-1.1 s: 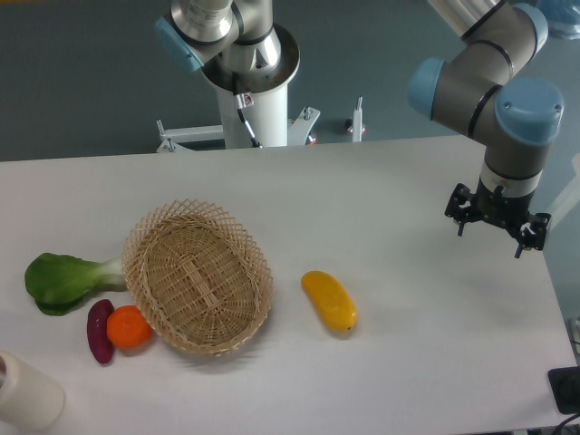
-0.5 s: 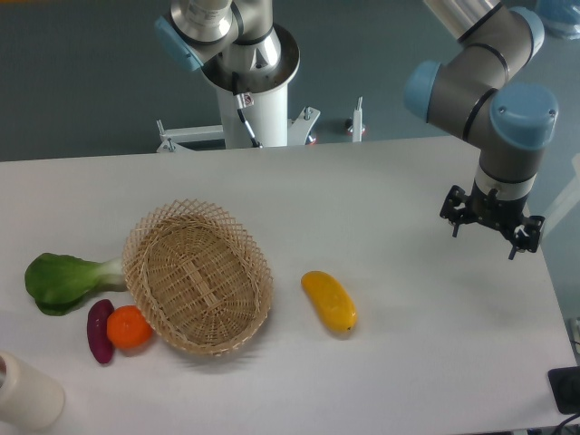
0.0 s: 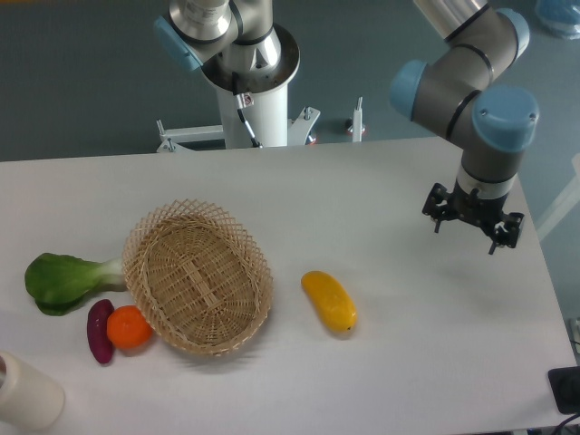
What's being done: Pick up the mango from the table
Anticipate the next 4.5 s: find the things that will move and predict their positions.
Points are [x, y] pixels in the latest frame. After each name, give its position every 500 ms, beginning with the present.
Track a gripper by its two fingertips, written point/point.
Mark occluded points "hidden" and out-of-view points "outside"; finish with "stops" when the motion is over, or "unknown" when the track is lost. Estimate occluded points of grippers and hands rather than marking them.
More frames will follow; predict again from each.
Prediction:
yellow mango: [329, 301] [329, 301] [329, 301] [329, 301] [329, 301] [336, 300] [343, 300] [360, 299] [414, 282] [448, 253]
gripper: [491, 247]/[442, 227] [448, 263]/[398, 251] [405, 282]/[356, 279] [381, 295]/[332, 296] [361, 303]/[314, 305] [362, 305]/[316, 308] [353, 310]/[332, 312] [373, 312]/[351, 315] [432, 300]/[410, 303] [471, 260]/[447, 254]

